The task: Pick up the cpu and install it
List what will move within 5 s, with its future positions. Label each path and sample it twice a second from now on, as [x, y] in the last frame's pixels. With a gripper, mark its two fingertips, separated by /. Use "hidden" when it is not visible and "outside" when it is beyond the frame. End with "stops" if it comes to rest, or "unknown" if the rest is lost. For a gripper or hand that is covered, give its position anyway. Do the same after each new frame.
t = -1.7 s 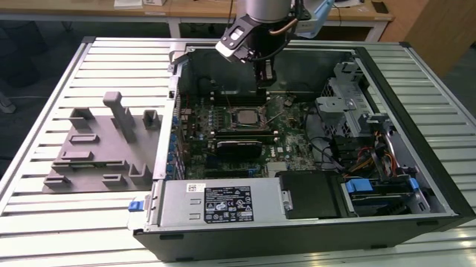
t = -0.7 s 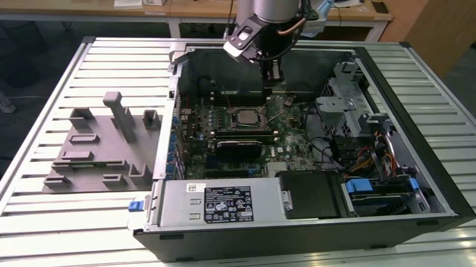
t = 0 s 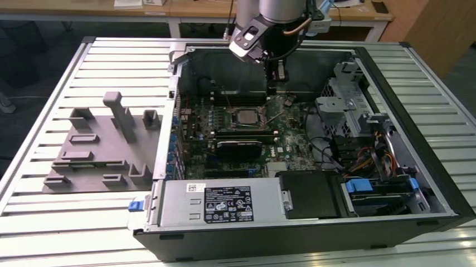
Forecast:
gripper: [271, 94]/[271, 94] [274, 94]/[274, 94] [278, 94]/[278, 94] [283, 94]/[283, 94] [288, 94]/[288, 94] [293, 95]/[292, 94] [293, 98]/[293, 98] [292, 101]/[292, 101] stops

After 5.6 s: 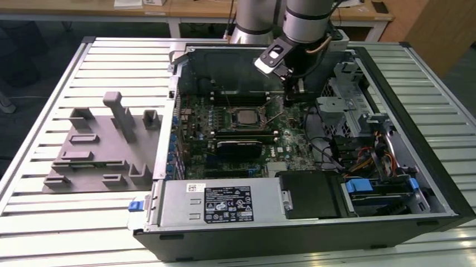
metal CPU socket retention plate: [274, 110] [272, 109] [271, 108] [269, 107] [266, 107] [264, 106] [263, 106] [261, 106] [257, 109] [252, 113] [248, 116]
gripper: [287, 105]/[287, 105] [285, 105]/[285, 105] [283, 105]/[283, 105] [280, 105]/[280, 105] [277, 105]/[277, 104] [275, 105]/[275, 104] [273, 104]/[273, 104] [270, 104]/[270, 104] [268, 104]/[268, 104] stops

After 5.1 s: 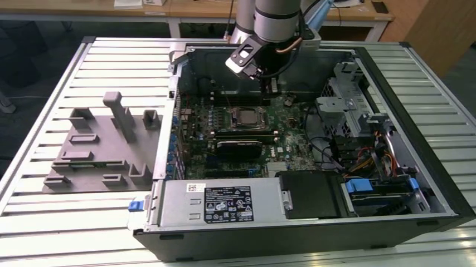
gripper: [265, 104]/[265, 104] [261, 105]/[261, 105] [258, 105]/[258, 105] [258, 105]/[258, 105] [255, 106]/[255, 106] [252, 107]/[252, 107] stops

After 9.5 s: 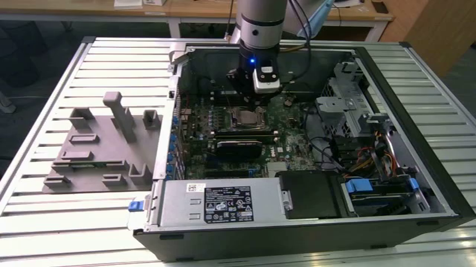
gripper: [252, 110]/[252, 110] [252, 110]/[252, 110] [253, 110]/[252, 110] [253, 110]/[253, 110] [255, 110]/[254, 110] [254, 111]/[254, 111] [250, 112]/[250, 112] [246, 113]/[246, 113] [244, 114]/[243, 114] [241, 115]/[240, 115] [240, 115]/[239, 115]

